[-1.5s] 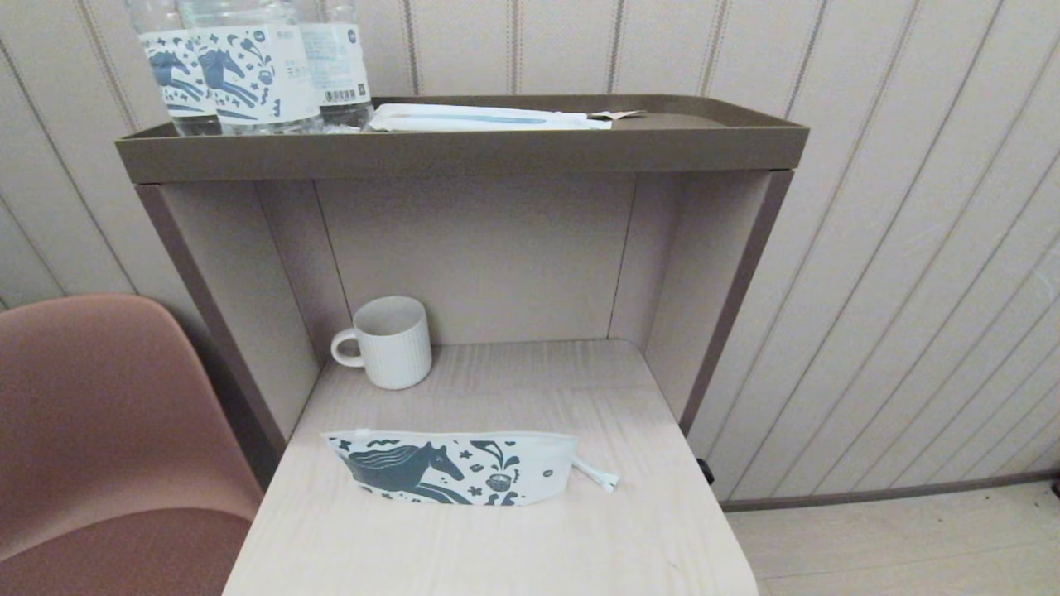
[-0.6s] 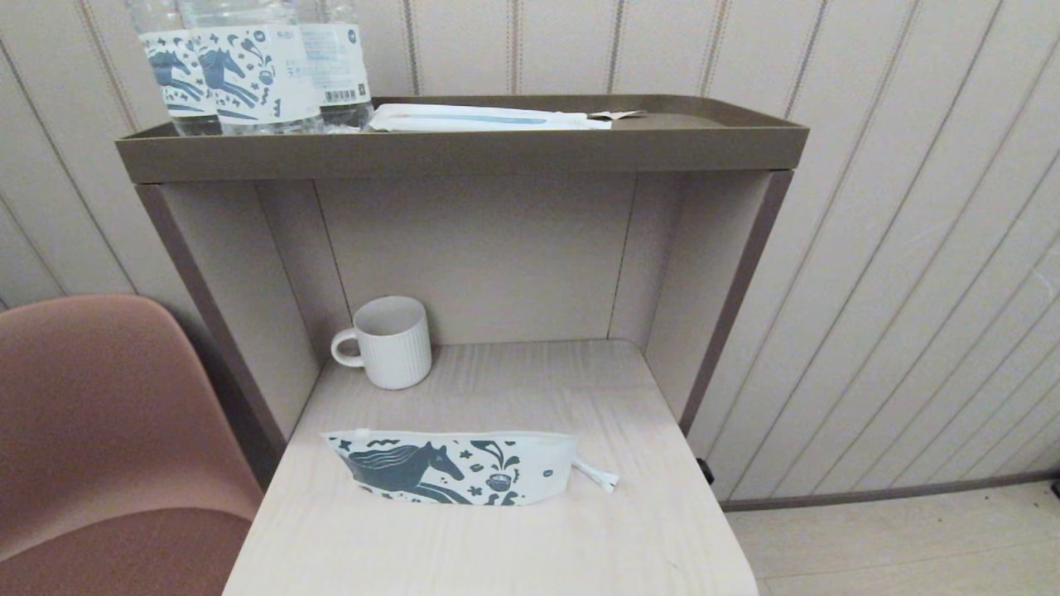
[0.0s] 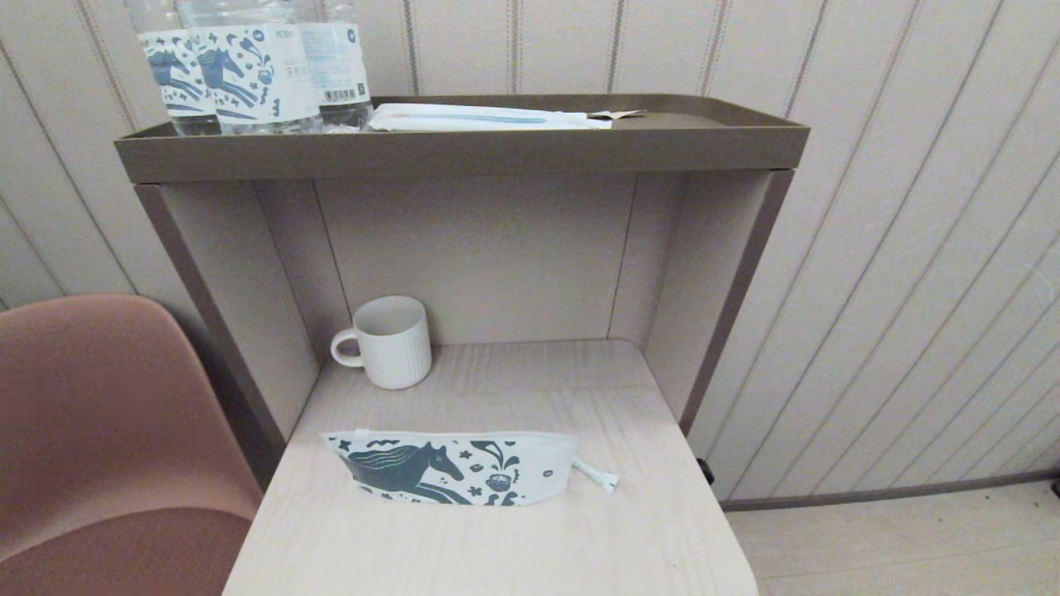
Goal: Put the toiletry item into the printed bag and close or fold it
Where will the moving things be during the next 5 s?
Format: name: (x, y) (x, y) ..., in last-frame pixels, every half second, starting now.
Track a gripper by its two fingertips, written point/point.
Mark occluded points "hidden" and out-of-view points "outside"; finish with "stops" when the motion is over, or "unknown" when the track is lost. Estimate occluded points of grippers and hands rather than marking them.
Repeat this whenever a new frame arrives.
robot's left gripper: outside outside (216, 551)/outside (279, 479)/(305, 574) (291, 435)/(326, 507) (310, 432)/(344, 493) (340, 431)/(371, 497) (347, 448)/(376, 520) (348, 470)/(374, 558) (359, 478)/(383, 570) (370, 459)/(398, 548)

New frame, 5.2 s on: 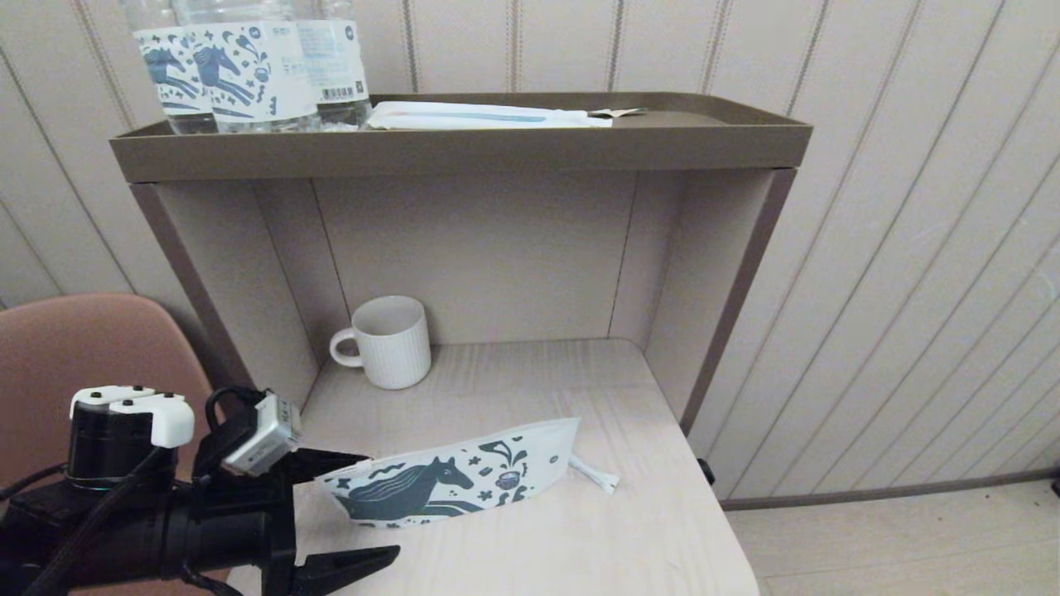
horse-print zip bag: (455, 473) (455, 473) (452, 474) (448, 475) (446, 443) (475, 458) (498, 467) (531, 489) (553, 498) (573, 509) (592, 519)
robot's left gripper: (374, 461)/(401, 548) (383, 458)/(412, 542) (389, 468)/(406, 519) (396, 490)/(397, 492) (395, 461)/(395, 463) (410, 478)/(411, 480) (429, 486)/(430, 489) (459, 503)/(460, 506) (477, 512)/(477, 515) (487, 514)/(488, 517) (512, 529)/(513, 532)
robot's right gripper: outside outside outside outside outside outside outside (883, 344)/(883, 342) (780, 331)/(781, 328) (682, 377)/(693, 329) (614, 461)/(614, 359)

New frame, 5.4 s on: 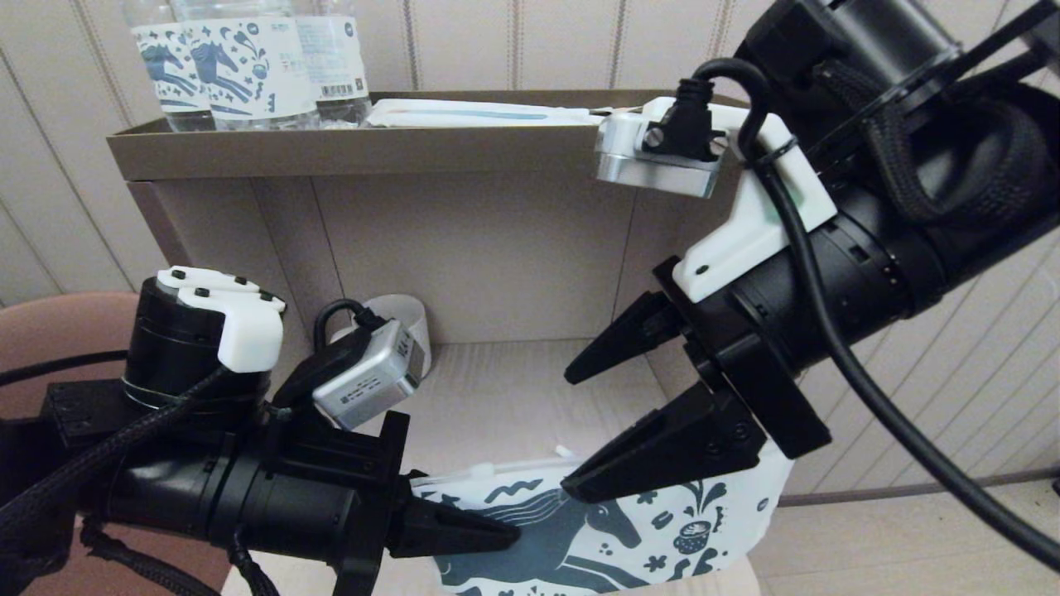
robot's right gripper: (562, 511)/(566, 385) outside/(501, 435) outside/(489, 452) outside/(489, 459) outside/(479, 461) outside/(473, 468) outside/(475, 469) (470, 584)/(476, 504) (476, 549)/(477, 540) (491, 519)/(491, 511) (516, 498)/(517, 490)

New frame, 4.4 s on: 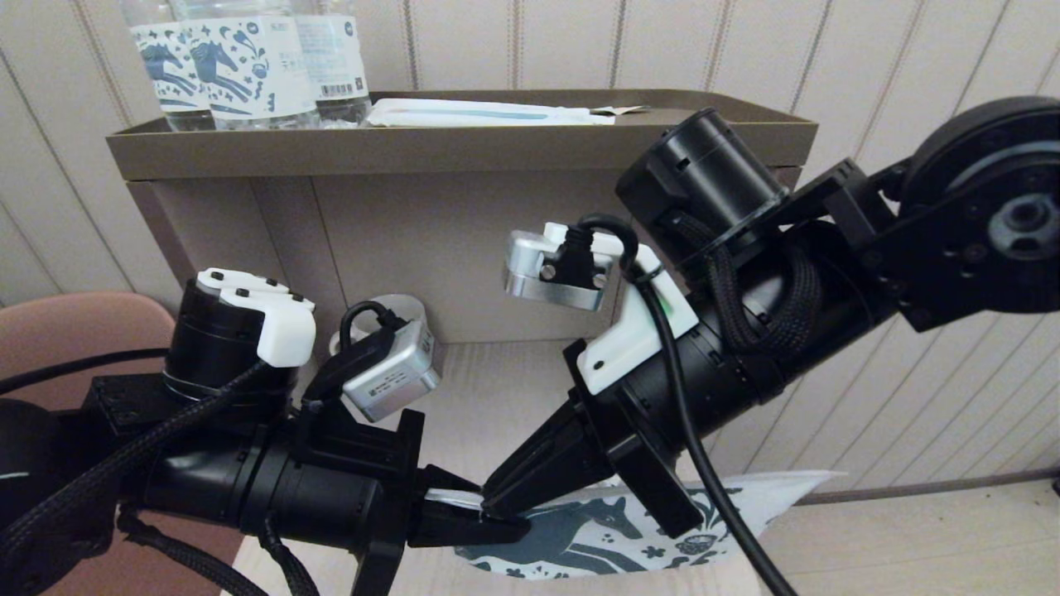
horse-print zip bag: (623, 525) (616, 523) (609, 522) (605, 521) (603, 520) (602, 520) (601, 518) (600, 516) (603, 519) (601, 518) (585, 502)
robot's right gripper: (484, 521)/(485, 513) (513, 501)/(513, 494) (542, 486)/(542, 480) (595, 474)/(594, 468) (649, 462)/(648, 456) (693, 455)/(692, 450) (728, 453)/(726, 448) (748, 449)/(746, 444) (763, 452)/(761, 447) (770, 452)/(769, 448) (737, 458)/(736, 453)

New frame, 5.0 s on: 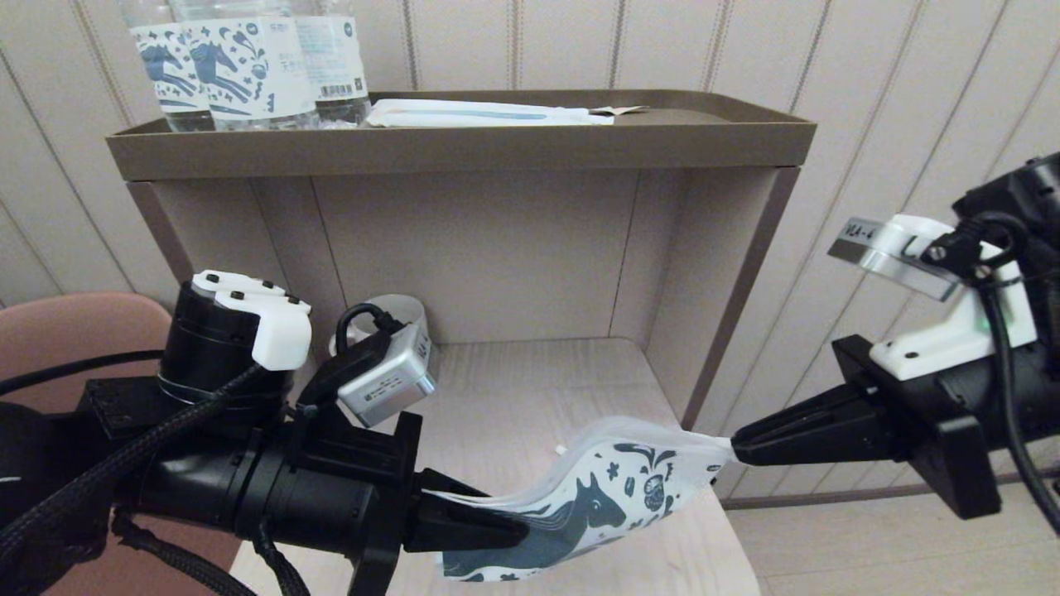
horse-print zip bag: (585, 502) (598, 511) (612, 519) (623, 524) (622, 518) (615, 521) (585, 517) (554, 514) (531, 477) (509, 431) (495, 418)
robot's left gripper: (532, 526)/(532, 530) (532, 528)/(532, 531) (532, 528)/(533, 531) (531, 529)/(532, 532) (531, 529)/(531, 533) (531, 530)/(532, 533) (529, 533)/(530, 536) (492, 521)/(493, 525) (478, 450)/(479, 453) (447, 427)/(448, 430) (440, 430)/(441, 433)
robot's right gripper: (737, 458)/(736, 453) (730, 456)/(728, 451) (740, 462)/(737, 453) (739, 455)/(738, 451) (738, 444)/(737, 440) (737, 452)/(736, 448) (749, 473)/(726, 409) (747, 447)/(732, 386) (699, 432)/(711, 385) (661, 419)/(695, 382) (651, 424)/(692, 392)

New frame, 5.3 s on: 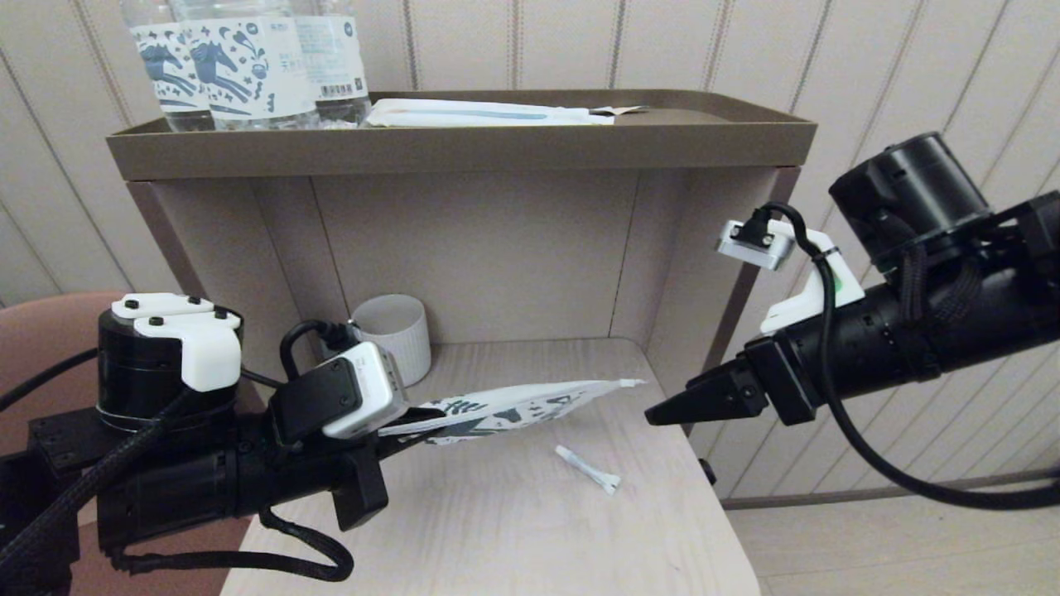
horse-print zip bag: (500, 412) (487, 389) (482, 380) (482, 380) (484, 382) (487, 383) (489, 386) (490, 390) stops
robot's left gripper: (447, 417)/(448, 420) (433, 390)/(434, 393) (429, 383)/(430, 385) (429, 384)/(430, 386) (431, 385)/(432, 387) (432, 387)/(434, 389) stops
robot's right gripper: (649, 424)/(691, 392) (641, 431)/(684, 398) (639, 452)/(679, 411) (644, 445)/(664, 425) (630, 451)/(638, 444) (604, 467)/(635, 432) (593, 473)/(633, 427) (579, 492)/(622, 438) (574, 503)/(619, 444) (565, 503)/(611, 443) (582, 491)/(606, 459)

